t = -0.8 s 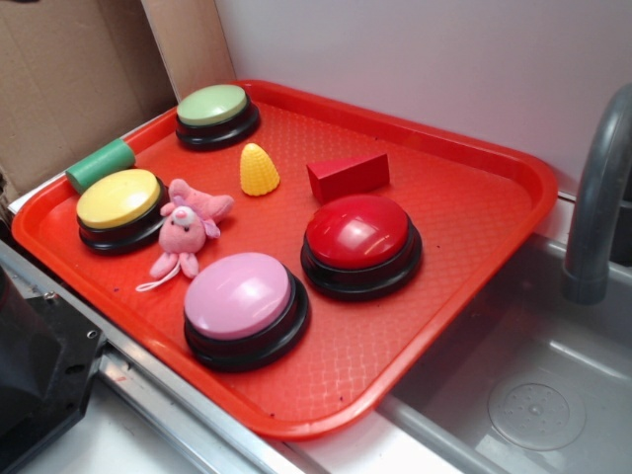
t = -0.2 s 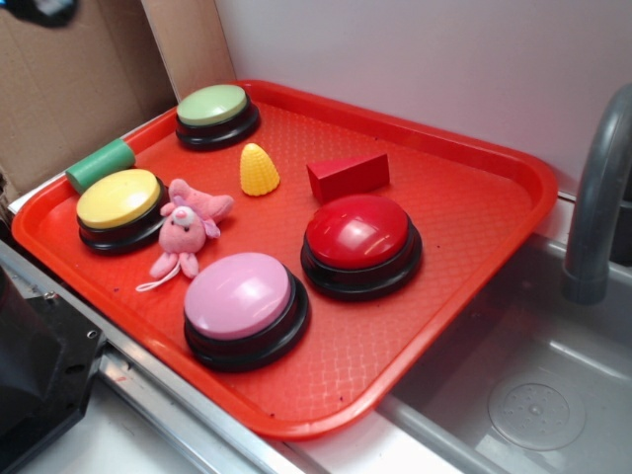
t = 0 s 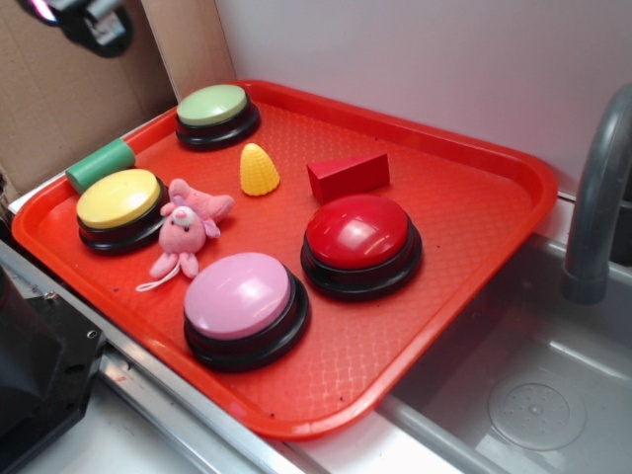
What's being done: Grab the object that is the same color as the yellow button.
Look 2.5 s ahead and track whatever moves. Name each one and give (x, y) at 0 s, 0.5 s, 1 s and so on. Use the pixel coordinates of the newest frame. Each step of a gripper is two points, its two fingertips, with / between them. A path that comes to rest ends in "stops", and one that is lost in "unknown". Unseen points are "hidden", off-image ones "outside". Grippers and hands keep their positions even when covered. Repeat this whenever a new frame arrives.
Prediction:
yellow toy corn: (259, 171) (259, 171) (257, 167) (251, 157) (245, 147) (241, 139)
robot's right gripper: (72, 22)/(117, 43) (184, 68)/(229, 101) (239, 119)/(275, 155) (249, 161)/(282, 194) (257, 160)/(279, 184) (239, 112)/(269, 130)

